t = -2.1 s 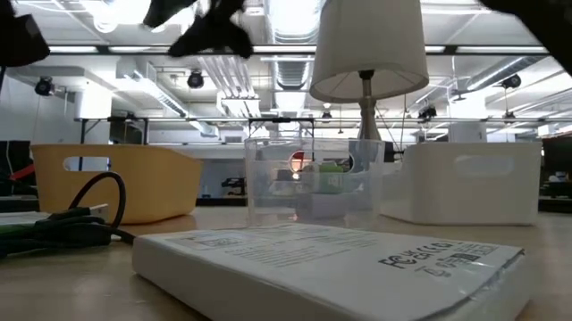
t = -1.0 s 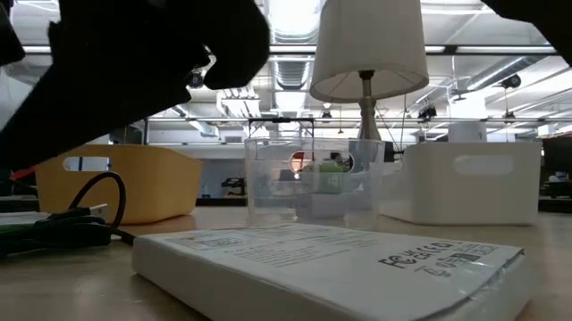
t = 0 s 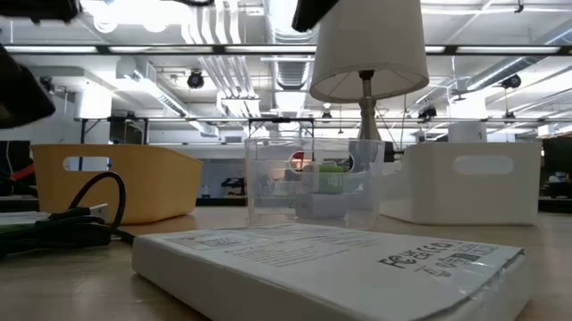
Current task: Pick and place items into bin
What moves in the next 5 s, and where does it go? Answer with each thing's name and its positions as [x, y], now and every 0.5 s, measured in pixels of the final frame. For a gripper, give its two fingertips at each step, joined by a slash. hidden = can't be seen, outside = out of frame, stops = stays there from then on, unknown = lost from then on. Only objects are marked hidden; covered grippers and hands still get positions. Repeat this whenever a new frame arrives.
coiled black USB cable: [58, 227] [59, 229] [60, 230] [60, 230] [63, 231] [68, 232] [68, 232] [69, 233] [70, 234] [70, 234] [81, 233]
robot's left gripper: outside outside [112, 166]/[112, 166] outside outside [126, 188]/[126, 188] outside [11, 244]/[11, 244] [146, 130]/[146, 130] outside [25, 249]/[25, 249]
robot's right gripper: [302, 30]/[298, 32] [330, 60]/[328, 60] [325, 63]/[324, 62] [331, 83]/[329, 81] [333, 93]/[331, 90] [332, 93]/[331, 90] [329, 99]/[328, 96] [330, 104]/[329, 101] [325, 103]/[323, 100] [299, 102]/[298, 99] [298, 103]/[298, 100]

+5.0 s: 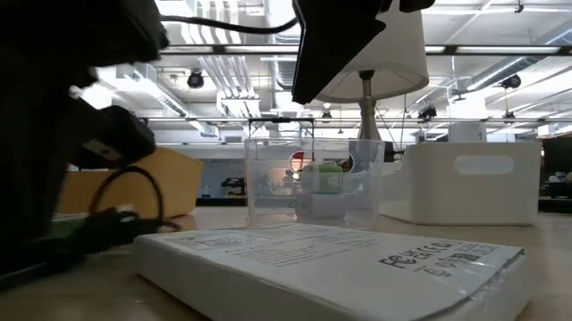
coiled black USB cable: [82, 233] [149, 235] [150, 235] [150, 235] [150, 235] [152, 233] [142, 187] [70, 106] [16, 182] stops
flat white box: [335, 272] [356, 272] stops
robot's left gripper: [35, 253]/[35, 253] [183, 171]/[183, 171] [54, 40]/[52, 36] outside outside outside outside outside outside outside outside
robot's right gripper: [298, 103]/[298, 100] [295, 91]/[294, 89] [173, 38]/[155, 40] [197, 191]/[160, 173] [186, 239]/[160, 224] [196, 255]/[175, 244] [189, 231]/[186, 230] [93, 33]/[96, 36] [157, 92]/[158, 93] [207, 70]/[212, 76] [229, 58]/[234, 69]

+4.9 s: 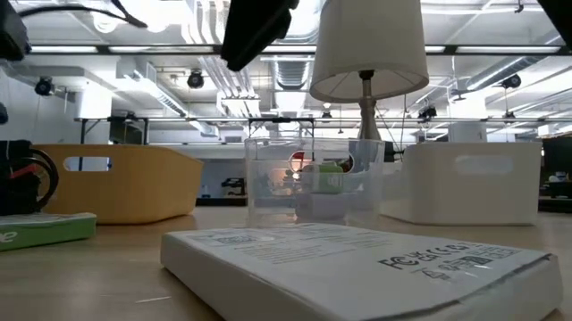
coiled black USB cable: [16, 182] [16, 182] [18, 182] [25, 93] [63, 64] [84, 57] [100, 50] hidden hidden hidden hidden
robot's left gripper: outside outside outside outside [108, 80]/[110, 77] [120, 142]/[127, 134] [119, 129]/[134, 109] [138, 5]/outside [157, 41]/[157, 41] [150, 154]/[150, 154] [192, 223]/[192, 223]
robot's right gripper: [227, 61]/[231, 71] [232, 62]/[239, 70] [235, 70]/[241, 76] [235, 69]/[242, 76] [256, 37]/[274, 42] [263, 45]/[279, 49] [276, 49]/[289, 51] [391, 83]/[388, 91] [420, 162]/[420, 162] [405, 205]/[405, 205] [396, 225]/[396, 226]

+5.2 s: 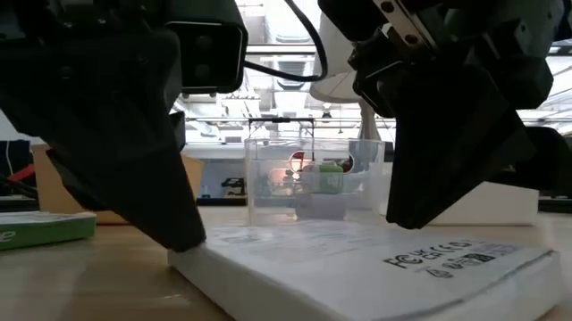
flat white box: [362, 270] [362, 270] [383, 271] [409, 250] [431, 232] [406, 276] [424, 273] [440, 260] [446, 274] [451, 275] [433, 275]
robot's left gripper: [204, 253]/[204, 253] [169, 292]/[169, 292] [231, 168]/[231, 168] [234, 274]/[234, 274] [206, 304]/[206, 304] [255, 224]/[255, 224] [296, 213]/[296, 213] [288, 306]/[288, 306] [285, 277]/[285, 277] [419, 219]/[419, 219] outside
robot's right gripper: [399, 226]/[399, 227] [411, 220]/[413, 222] [456, 243]/[470, 254] [453, 240]/[468, 252] [488, 173]/[500, 199] [439, 158]/[454, 184] [489, 186]/[503, 209] outside [555, 183]/[565, 218] outside outside

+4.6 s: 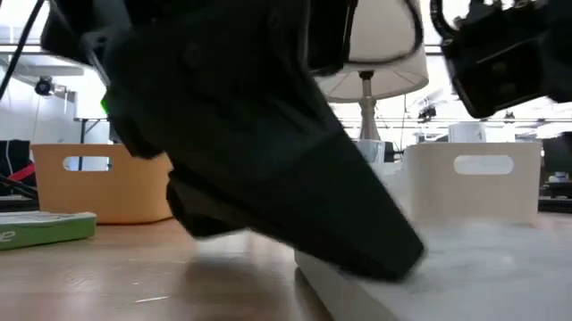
flat white box: [451, 275] [431, 275] [402, 280] [380, 278] [313, 278] [257, 281] [257, 281] [299, 278] [315, 281] [333, 274] [354, 259]
robot's left gripper: [412, 261]/[412, 261] outside [324, 242]/[324, 242] [202, 241]/[202, 241] [254, 251]/[254, 251] [188, 214]/[188, 214] [112, 257]/[112, 257] [129, 279]/[129, 279] [175, 244]/[175, 244] [219, 251]/[219, 251] outside
robot's right gripper: outside outside outside [450, 225]/[488, 290] [331, 120]/[375, 199] [357, 176]/[394, 232] [381, 214]/[412, 258] [378, 214]/[408, 258] [375, 214]/[406, 260] [379, 220]/[410, 265] [351, 173]/[386, 236]

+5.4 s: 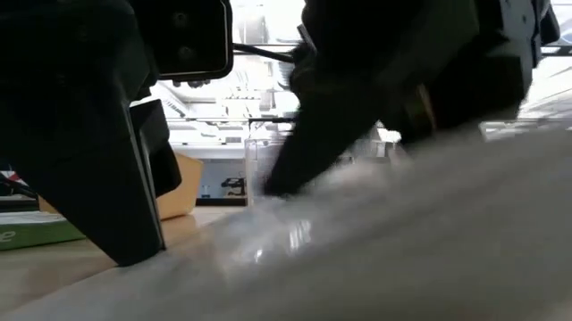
flat white box: [375, 245] [347, 185] [397, 160] [448, 135] hidden hidden hidden hidden hidden hidden hidden
flat green and white box: [31, 230] [31, 230] [31, 230] [31, 230] [31, 230] [31, 230] [35, 231] [92, 234] [262, 237] [264, 237] [274, 235]
robot's left gripper: outside [203, 134]/[203, 133] [196, 31]/[195, 13] [197, 27]/[197, 6] [192, 57]/[193, 12] [43, 84]/[17, 54] outside outside [140, 115]/[139, 113] [208, 189]/[209, 189] [179, 250]/[179, 250]
robot's right gripper: [285, 203]/[337, 279] [287, 135]/[298, 153] [466, 35]/[472, 40] [446, 106]/[451, 109] [438, 138]/[458, 146] [418, 48]/[422, 69] [358, 64]/[355, 92] [348, 51]/[352, 74] [468, 106]/[465, 119] [432, 166]/[433, 166] [375, 220]/[375, 220]

